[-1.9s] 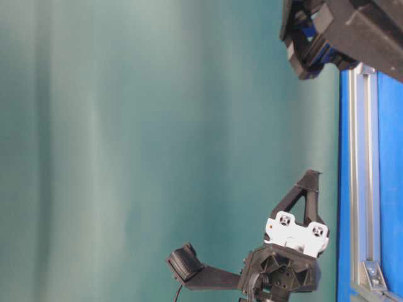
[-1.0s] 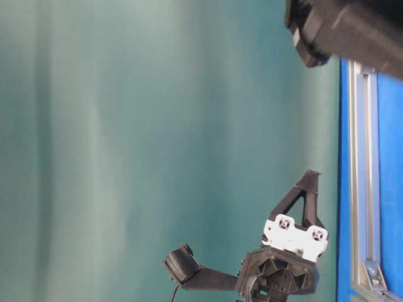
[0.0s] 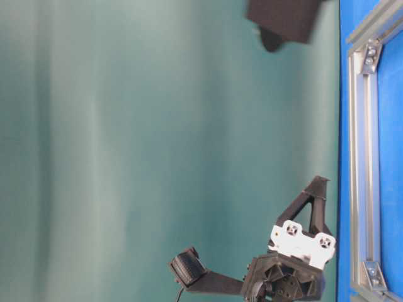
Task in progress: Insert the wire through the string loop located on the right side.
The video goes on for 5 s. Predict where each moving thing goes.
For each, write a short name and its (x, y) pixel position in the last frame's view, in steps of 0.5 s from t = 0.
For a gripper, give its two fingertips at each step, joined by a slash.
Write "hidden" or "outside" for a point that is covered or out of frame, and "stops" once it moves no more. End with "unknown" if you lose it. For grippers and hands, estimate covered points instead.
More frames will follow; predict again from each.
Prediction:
left gripper: (324, 177)/(322, 177) (327, 179)/(325, 179) (328, 183)/(326, 182) (329, 186)/(327, 185) stops

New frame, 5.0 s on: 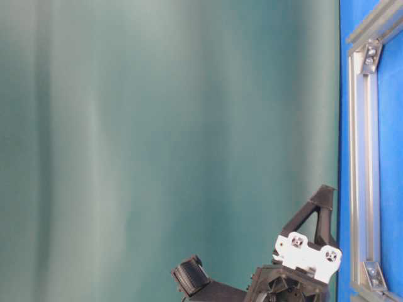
left gripper: (331, 187)/(329, 186) (331, 187)/(329, 186) (331, 187)/(329, 186) (331, 187)/(329, 186) (331, 187)/(329, 186) (331, 187)/(329, 186) (331, 187)/(329, 186) (331, 187)/(329, 186) (331, 187)/(329, 186) (333, 185)/(331, 184) (361, 176)/(358, 175)

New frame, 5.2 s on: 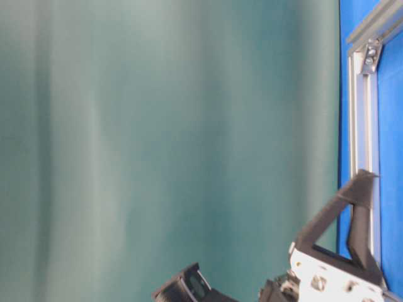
left gripper: (372, 172)/(367, 171) (393, 127)/(387, 126) (382, 37)/(378, 36) (388, 4)/(377, 7) (395, 0)/(373, 10) outside outside outside outside outside outside

